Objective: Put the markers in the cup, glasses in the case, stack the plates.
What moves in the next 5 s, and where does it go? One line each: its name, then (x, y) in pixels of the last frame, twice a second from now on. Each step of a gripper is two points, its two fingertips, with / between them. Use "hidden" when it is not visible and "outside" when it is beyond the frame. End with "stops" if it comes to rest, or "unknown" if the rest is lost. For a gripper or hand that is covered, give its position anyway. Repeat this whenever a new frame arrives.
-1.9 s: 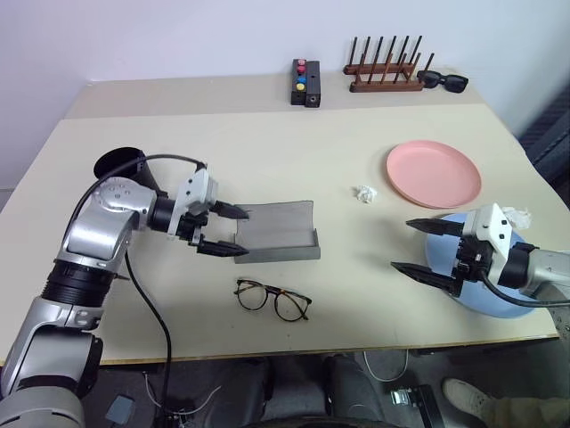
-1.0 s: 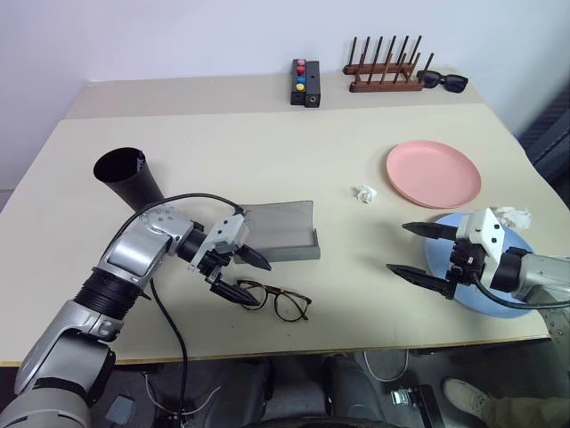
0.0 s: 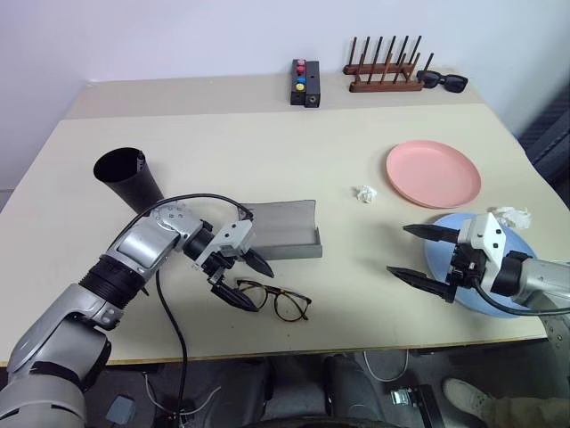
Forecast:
left gripper: (274, 276)/(259, 310) (274, 276)/(257, 310) (272, 272)/(256, 307) (260, 272)/(246, 311) (248, 272)/(237, 315) (266, 284)/(248, 323) (271, 262)/(259, 299) (259, 192)/(265, 227) (247, 122)/(271, 156) (239, 101)/(269, 133) (259, 213)/(264, 255)
right gripper: (403, 227)/(387, 267) (402, 226)/(385, 265) (398, 227)/(381, 266) (377, 236)/(364, 278) (357, 245)/(346, 289) (338, 254)/(330, 298) (330, 254)/(324, 296) (324, 254)/(318, 295) (318, 253)/(311, 294) (338, 265)/(337, 312) (346, 245)/(340, 291)

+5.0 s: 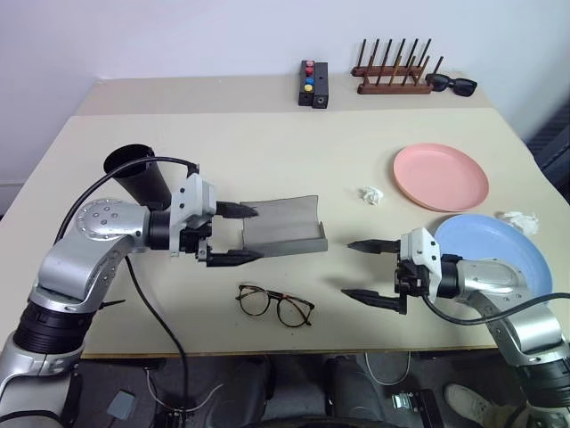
tortoiseshell eyeglasses: (273, 305) (273, 305) (273, 305) (274, 303) (278, 281) (278, 240) (272, 212) (276, 224) (275, 235) stops
left gripper: (259, 213)/(264, 255) (270, 271)/(254, 312) (279, 277)/(264, 315) (280, 287)/(269, 308) (278, 278)/(276, 282) (277, 238)/(276, 243) (271, 211)/(270, 216) (276, 225)/(275, 229) (278, 232)/(275, 242) (273, 191)/(276, 222) (266, 164)/(266, 174)
right gripper: (346, 245)/(340, 291) (364, 210)/(349, 250) (376, 217)/(361, 257) (384, 218)/(369, 259) (387, 214)/(370, 255) (387, 209)/(369, 248) (387, 205)/(368, 242) (389, 210)/(369, 247) (391, 213)/(372, 249) (393, 204)/(372, 240) (390, 200)/(368, 235)

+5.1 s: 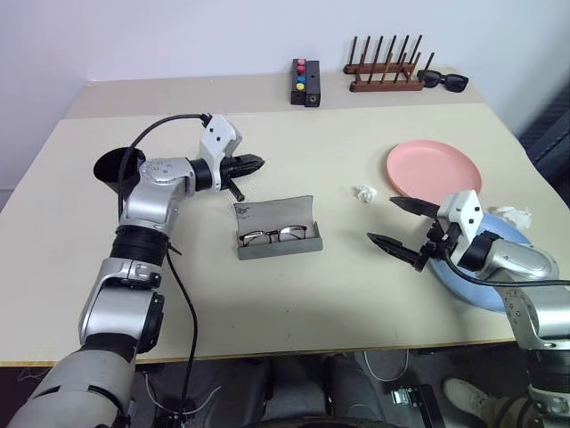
tortoiseshell eyeglasses: (273, 236) (285, 238) (291, 243) (291, 246) (291, 246) (291, 246) (290, 244) (283, 235) stops
grey glasses case: (277, 228) (281, 228) (284, 234) (285, 237) (285, 237) (285, 237) (284, 235) (279, 227) stops
left gripper: (265, 160)/(264, 163) (274, 186)/(273, 189) (269, 197)/(268, 200) (261, 196)/(261, 198) (262, 213)/(262, 216) (264, 236)/(264, 239) (260, 239)/(260, 242) (251, 211)/(250, 214) (249, 189)/(248, 192) (254, 191)/(254, 195) (258, 197)/(258, 200)
right gripper: (389, 199)/(367, 234) (389, 197)/(365, 230) (387, 202)/(364, 236) (384, 209)/(363, 244) (379, 213)/(360, 248) stops

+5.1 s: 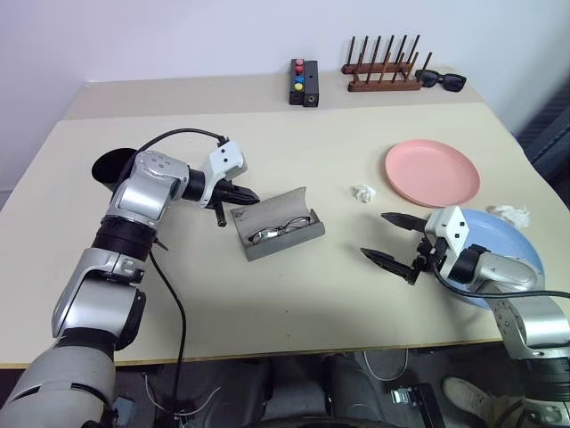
blue plate: (486, 261) (486, 261) (486, 261) (486, 261) (486, 261) (486, 261) (486, 261) (480, 249) (468, 229) (466, 220) (452, 156)
pink plate: (434, 174) (434, 174) (434, 174) (434, 174) (434, 174) (434, 174) (434, 174) (425, 165) (411, 151) stops
left gripper: (259, 198)/(259, 202) (268, 213)/(267, 216) (276, 224)/(275, 227) (283, 235)/(282, 238) (299, 224)/(303, 245) (318, 209)/(328, 251) (338, 218)/(345, 261) (339, 222)/(345, 265) (335, 220)/(342, 263) stops
right gripper: (380, 214)/(360, 249) (381, 212)/(361, 247) (382, 211)/(361, 245) (382, 210)/(361, 243) (420, 214)/(394, 243) (467, 219)/(435, 243) (459, 238)/(428, 260) (444, 241)/(423, 256) (432, 243)/(427, 248) (432, 230)/(427, 235) (417, 177)/(412, 183)

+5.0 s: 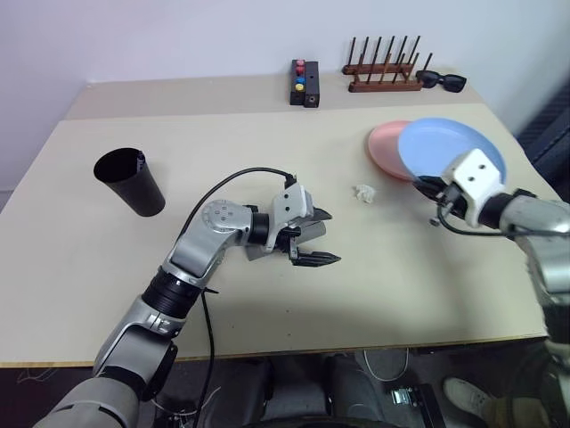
blue plate: (452, 156) (420, 142) (409, 139) (406, 145) stops
large crumpled white tissue: hidden (498, 202) (498, 202) (498, 202) (498, 202) (498, 202) (486, 179) (474, 157) (452, 142) (398, 157) (398, 160)
left gripper: (332, 218)/(341, 259) (319, 211)/(333, 252) (307, 209)/(324, 248) (305, 211)/(323, 248) (317, 211)/(333, 251) (332, 211)/(346, 253) (330, 207)/(345, 248) (328, 203)/(345, 242) (323, 197)/(343, 235) (310, 189)/(332, 224) (297, 191)/(319, 223)
right gripper: (417, 177)/(412, 183) (389, 161)/(385, 166) (384, 151)/(371, 165) (405, 142)/(377, 166) (480, 132)/(447, 152) (517, 174)/(485, 198) (499, 159)/(477, 176) (482, 145)/(469, 155) (454, 137)/(450, 141) (399, 152)/(391, 160) (386, 152)/(363, 177)

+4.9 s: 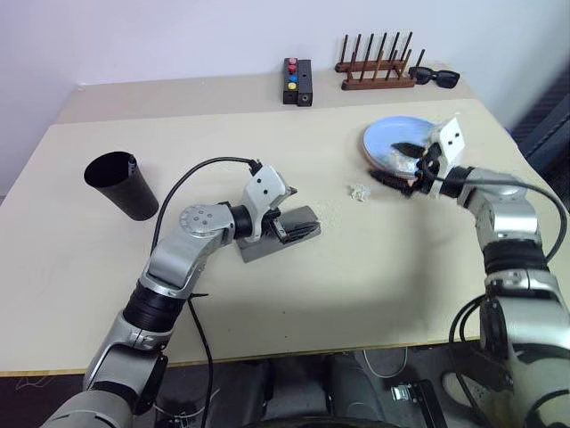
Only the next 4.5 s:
small crumpled white tissue: (358, 192) (358, 192) (362, 181) (366, 169) (425, 123) (424, 149) (424, 149) (427, 150) (430, 151) (433, 152)
left gripper: (297, 191)/(320, 224) (293, 190)/(315, 222) (291, 189)/(314, 222) (289, 189)/(313, 222) (293, 188)/(315, 220) (291, 191)/(313, 224) (292, 187)/(315, 221) (257, 200)/(284, 231) (223, 213)/(253, 242) (196, 224)/(228, 251)
right gripper: (390, 145)/(367, 171) (370, 177)/(349, 202) (366, 173)/(354, 187) (363, 169)/(359, 172) (423, 123)/(419, 127) (427, 126)/(397, 141) (416, 126)/(386, 150) (436, 158)/(405, 182) (455, 190)/(424, 213) (472, 216)/(440, 240)

